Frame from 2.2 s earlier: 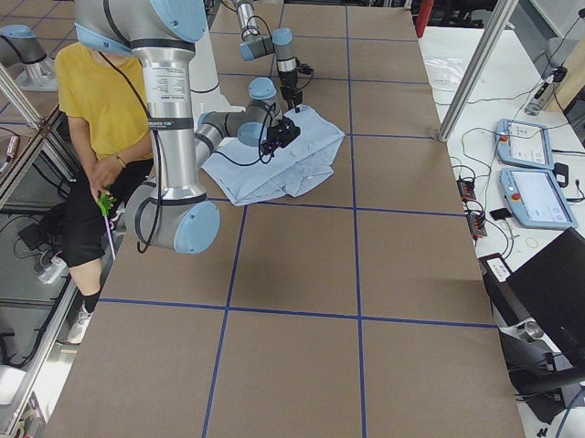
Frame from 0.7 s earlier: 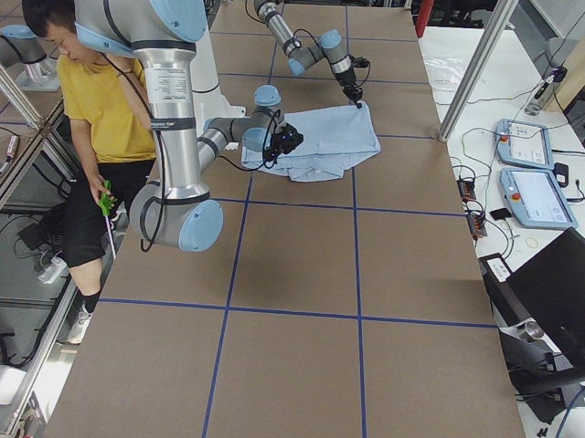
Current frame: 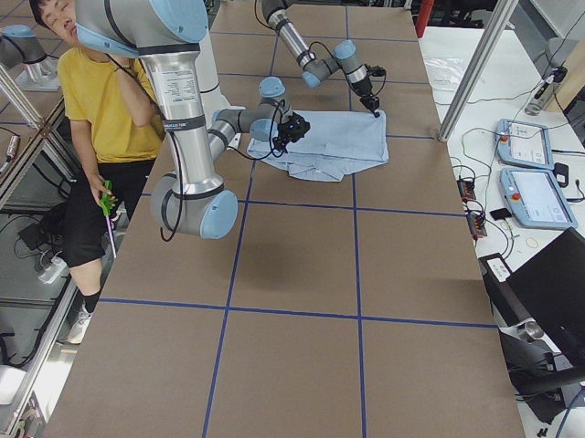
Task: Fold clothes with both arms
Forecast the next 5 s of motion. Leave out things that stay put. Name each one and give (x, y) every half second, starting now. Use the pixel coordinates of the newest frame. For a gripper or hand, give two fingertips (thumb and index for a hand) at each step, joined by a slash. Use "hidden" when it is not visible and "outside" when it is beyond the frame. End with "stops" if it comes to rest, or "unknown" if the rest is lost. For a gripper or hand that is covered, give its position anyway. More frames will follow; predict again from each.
hand on the right: (117, 62)/(109, 57) (104, 55)/(90, 51) (96, 54)/(85, 50) (89, 54)/(80, 50) (91, 51)/(83, 47) (92, 51)/(84, 47) (92, 57)/(84, 53) (105, 152)/(101, 160) (111, 187)/(107, 199) stops
robot's left gripper: (377, 117)/(378, 117) (374, 104)/(380, 106) (371, 100)/(379, 102) stops
robot's right gripper: (302, 137)/(286, 152) (282, 137)/(273, 152) (268, 142)/(266, 155) (265, 155)/(267, 166) (261, 172)/(261, 183) (266, 145)/(254, 158) (269, 139)/(252, 149) (265, 141)/(247, 149) (264, 143)/(246, 151) (264, 146)/(248, 153) (257, 150)/(256, 150)

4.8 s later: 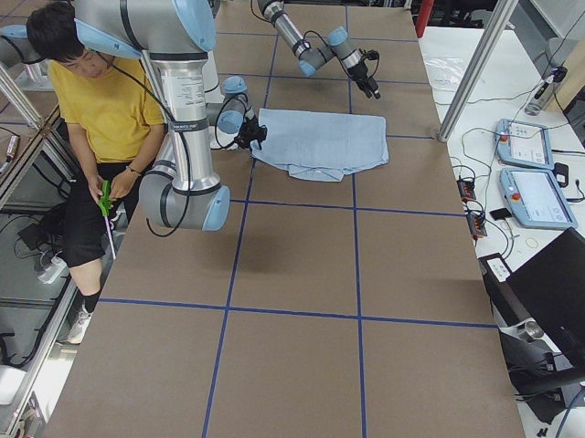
light blue shirt: (320, 144) (320, 144) (320, 144) (320, 144) (320, 144) (320, 144) (320, 144) (321, 143) (324, 143) (334, 143) (340, 145)
robot's left gripper: (371, 98)/(379, 99) (364, 96)/(371, 96) (324, 97)/(331, 95) (281, 103)/(288, 102) (260, 107)/(268, 108) (258, 110)/(265, 111) (259, 114)/(264, 115) (263, 114)/(263, 114) (266, 104)/(266, 104) (300, 93)/(300, 93) (345, 102)/(345, 102)
robot's right gripper: (260, 149)/(252, 152) (256, 149)/(256, 149) (256, 148)/(256, 148) (256, 148)/(256, 148) (256, 149)/(256, 150) (255, 150)/(255, 150) (255, 149)/(255, 149) (255, 149)/(255, 149) (262, 139)/(262, 139) (292, 134)/(292, 134) (334, 141)/(334, 141)

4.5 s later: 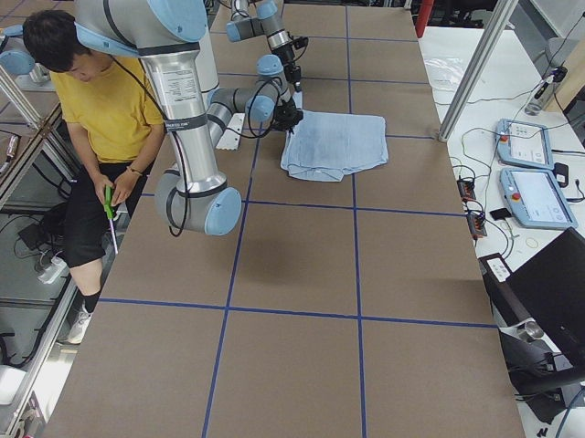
light blue shirt: (334, 143) (340, 145) (347, 146) (352, 147) (356, 147) stops
hand on the left: (112, 188)/(103, 204) (109, 190)/(103, 207) (106, 192)/(103, 209) (106, 196)/(102, 213) (107, 204)/(101, 217) (108, 196)/(102, 208) (109, 180)/(105, 191) (110, 164)/(108, 174) outside outside outside
robot's left gripper: (299, 93)/(299, 93) (344, 101)/(344, 101) (365, 110)/(365, 110) (378, 111)/(378, 111) (380, 103)/(389, 105) (372, 90)/(378, 94) (367, 53)/(367, 59) (357, 15)/(351, 23) outside/(352, 6) (356, 0)/(350, 9) (355, 3)/(348, 11)
robot's right gripper: (292, 134)/(291, 134) (333, 140)/(333, 141) (363, 148)/(362, 149) (383, 154)/(382, 154) (404, 144)/(392, 155) (403, 159)/(391, 175) (397, 199)/(391, 220) (391, 227)/(390, 251) (385, 227)/(386, 253) (381, 239)/(383, 266) (367, 257)/(370, 286)

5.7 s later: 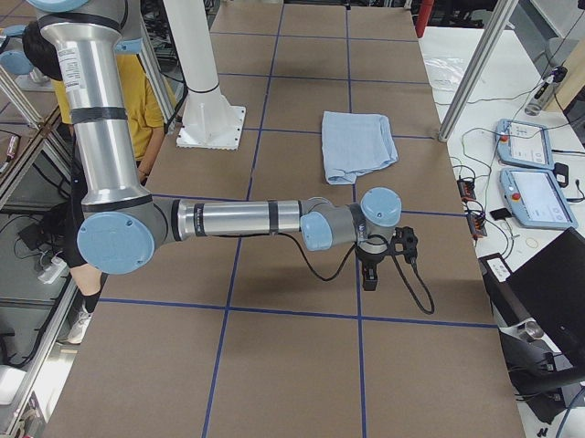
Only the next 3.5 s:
hand on the right: outside (127, 183)/(123, 192) (126, 184)/(122, 193) (123, 185)/(120, 196) (120, 187)/(120, 197) (118, 189)/(120, 199) (116, 189)/(116, 198) (116, 189)/(113, 198)
robot's left gripper: (356, 3)/(349, 11) (353, 3)/(346, 12) (344, 7)/(337, 12) (341, 4)/(333, 9) (341, 1)/(333, 7) outside outside outside
robot's right gripper: (364, 256)/(366, 286) (361, 256)/(363, 285) (352, 261)/(354, 290) (351, 259)/(354, 288) (339, 251)/(340, 281) stops

